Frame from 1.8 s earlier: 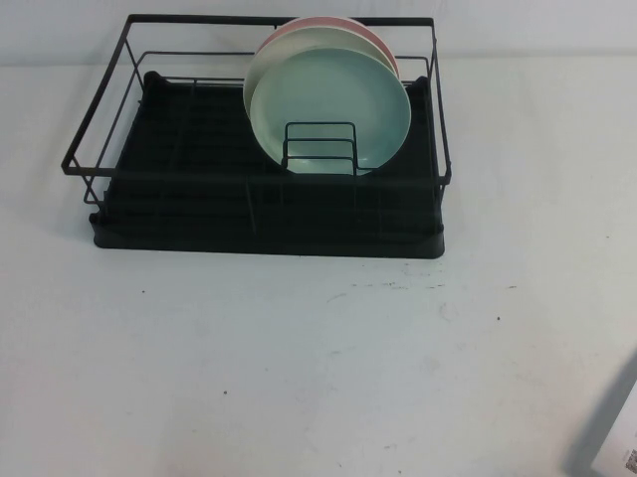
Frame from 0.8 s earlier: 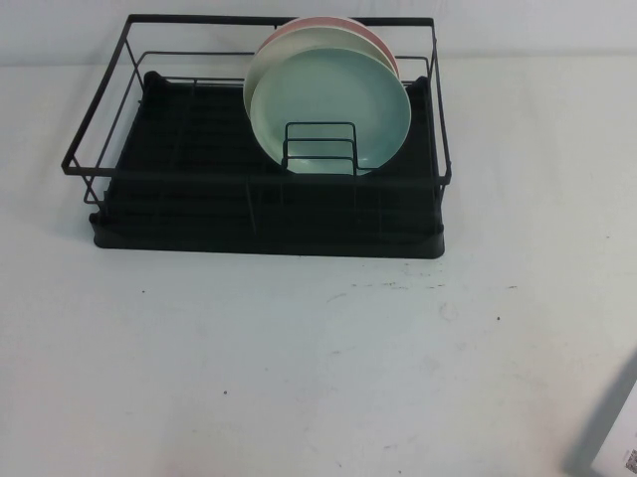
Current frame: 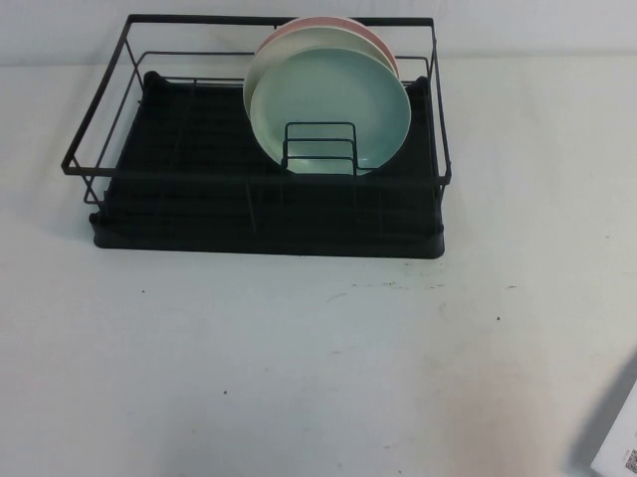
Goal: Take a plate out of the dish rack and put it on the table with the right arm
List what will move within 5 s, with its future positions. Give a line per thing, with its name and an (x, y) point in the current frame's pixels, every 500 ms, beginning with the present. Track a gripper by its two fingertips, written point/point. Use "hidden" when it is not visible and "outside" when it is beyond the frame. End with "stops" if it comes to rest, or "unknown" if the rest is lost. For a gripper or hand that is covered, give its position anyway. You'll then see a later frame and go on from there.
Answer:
robot's right gripper: outside (570, 128)/(570, 128) (434, 79)/(435, 79) (363, 95)/(384, 76) (369, 79)/(390, 55) (369, 89)/(389, 67) (362, 97)/(382, 75) (360, 78)/(382, 58) (365, 60)/(387, 37) (364, 84)/(385, 61) (366, 90)/(387, 67)

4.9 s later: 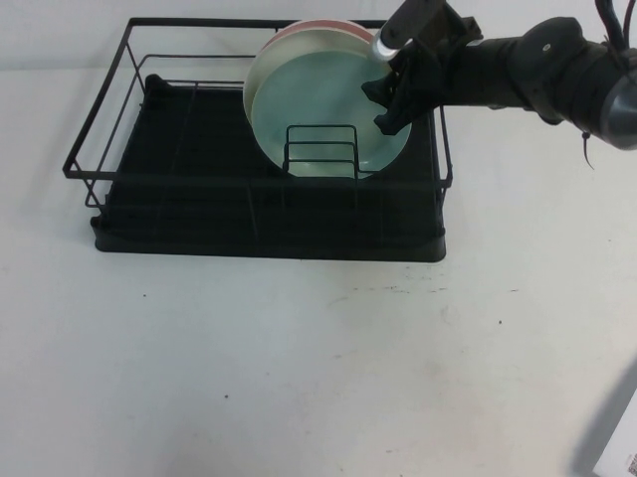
mint green plate: (331, 116) (331, 115) (329, 114) (327, 112) (335, 110) (383, 108) (432, 106) (438, 160) (381, 297) (329, 328) (337, 332)
robot's right gripper: (367, 89)/(387, 66) (363, 100)/(382, 77) (369, 78)/(377, 69) (375, 71)/(380, 64) (377, 67)/(379, 65) (400, 2)/(401, 1) outside (574, 163)/(575, 162) (492, 287)/(492, 287) (423, 318)/(423, 319) (430, 319)/(430, 319)

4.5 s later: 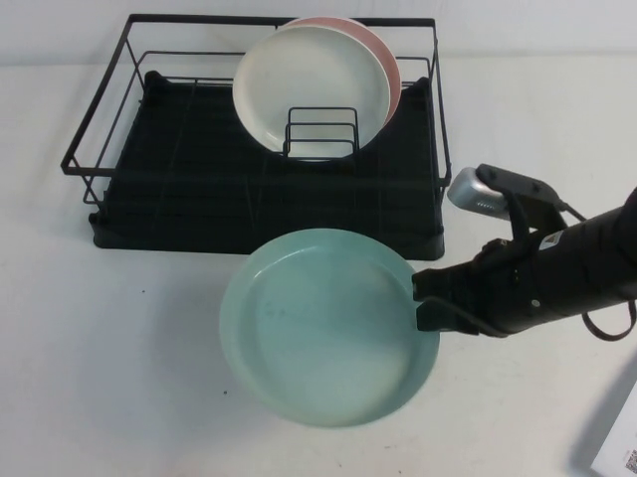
mint green plate: (329, 328) (337, 332) (345, 336) (349, 339) stops
robot's right gripper: (423, 318)/(423, 319) (430, 319)/(430, 319) (432, 326)/(432, 326) (416, 315)/(450, 316) (491, 268)/(492, 268) (610, 349)/(610, 349) (624, 369)/(624, 369) outside outside stops

